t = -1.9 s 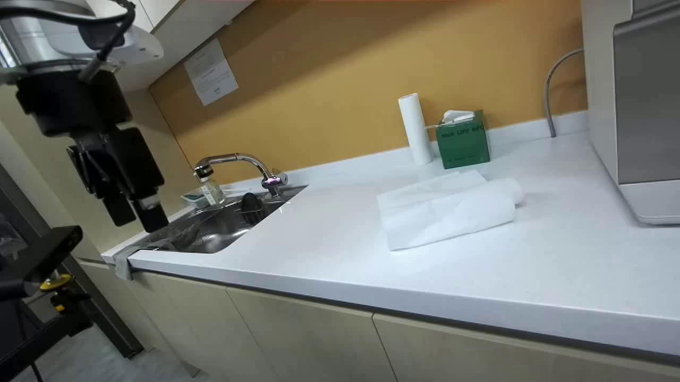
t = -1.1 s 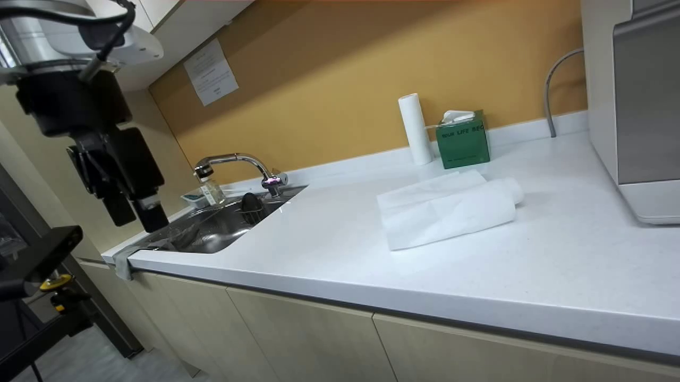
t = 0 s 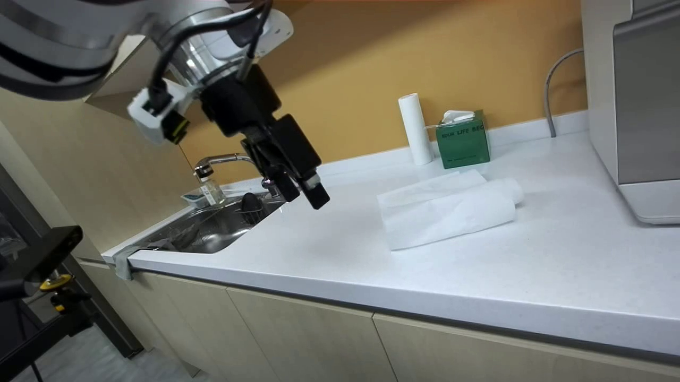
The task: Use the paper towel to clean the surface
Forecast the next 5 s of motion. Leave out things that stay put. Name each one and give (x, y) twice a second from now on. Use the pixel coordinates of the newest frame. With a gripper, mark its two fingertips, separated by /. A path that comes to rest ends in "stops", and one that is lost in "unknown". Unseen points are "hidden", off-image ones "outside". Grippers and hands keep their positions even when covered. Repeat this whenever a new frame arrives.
white paper towel: (446, 209) (446, 209) (446, 209) (446, 209) (447, 210) (447, 211) (448, 212) (460, 217) (479, 239) (441, 240) (369, 235)
gripper: (322, 202)/(294, 198) (350, 193)/(323, 187) (371, 203)/(333, 200) (411, 205)/(365, 211) (417, 206)/(373, 215) (425, 218)/(385, 226) (424, 234)/(407, 237) (426, 240)/(425, 241) (442, 268)/(441, 268) (410, 268)/(408, 268) (332, 258)/(331, 258)

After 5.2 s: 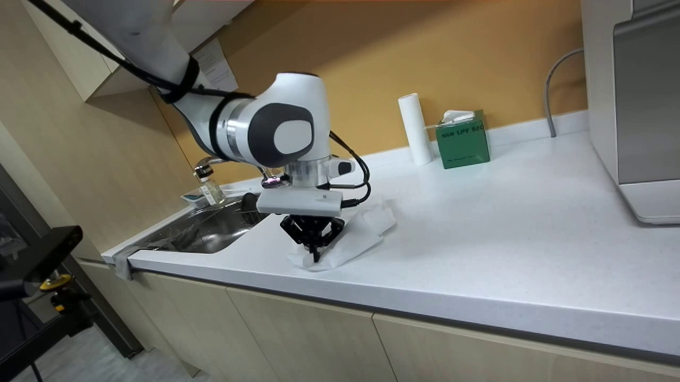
white paper towel: (341, 235) (355, 244) (369, 253) (441, 258) (498, 260) (526, 255) (571, 248) (589, 214) (529, 191) (461, 184) (449, 195)
gripper: (317, 259)/(316, 259) (312, 269)/(311, 268) (332, 280)/(331, 279) (390, 280)/(389, 280) (431, 269)/(430, 268) (435, 265)/(434, 264) (507, 253)/(506, 252) (515, 224)/(514, 224) (470, 200)/(470, 200) (415, 196)/(414, 196) (407, 209)/(406, 209)

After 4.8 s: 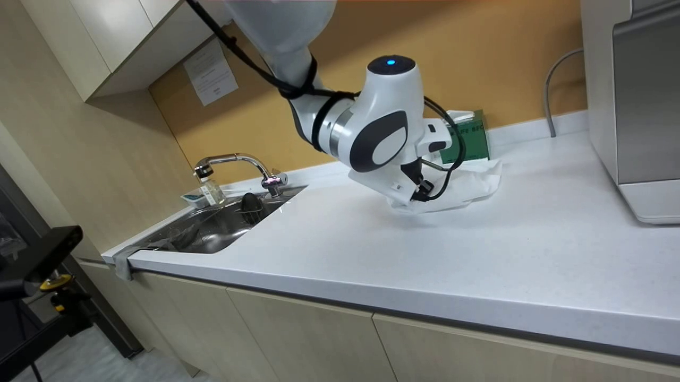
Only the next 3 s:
white paper towel: (446, 187) (452, 208) (482, 225) (504, 229) (522, 225) (533, 224) (533, 224)
gripper: (409, 202)/(408, 201) (410, 227)/(409, 226) (430, 253)/(429, 253) (449, 247)/(448, 247) (482, 242)/(462, 239) (517, 190)/(467, 190) (510, 162)/(454, 163)

